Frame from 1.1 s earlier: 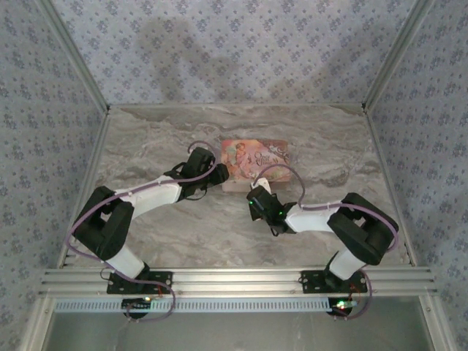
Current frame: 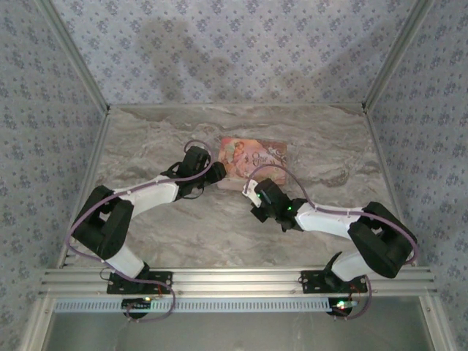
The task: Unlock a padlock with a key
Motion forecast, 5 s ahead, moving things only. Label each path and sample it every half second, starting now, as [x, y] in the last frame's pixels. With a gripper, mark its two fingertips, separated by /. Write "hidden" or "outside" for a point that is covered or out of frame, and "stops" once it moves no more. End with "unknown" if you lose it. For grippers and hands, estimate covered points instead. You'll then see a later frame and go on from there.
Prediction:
small teal padlock: hidden hidden [254, 184] hidden hidden hidden hidden hidden [315, 198] stops
robot's left gripper: [213, 174]/[223, 169] [213, 174]/[224, 169] [213, 174]/[224, 169] [215, 174]/[225, 169] [210, 176]/[222, 171] [201, 176]/[213, 171] [196, 190]/[208, 184] [192, 195]/[204, 189] [192, 199]/[204, 192] [185, 199]/[204, 189] [152, 162]/[178, 155]
robot's right gripper: [254, 198]/[254, 198] [254, 195]/[254, 195] [259, 181]/[259, 181] [253, 184]/[253, 184] [252, 181]/[253, 181] [275, 178]/[275, 178] [303, 176]/[303, 176] [323, 186]/[324, 186] [322, 185]/[325, 187] [322, 171]/[334, 180] [324, 157]/[349, 169]

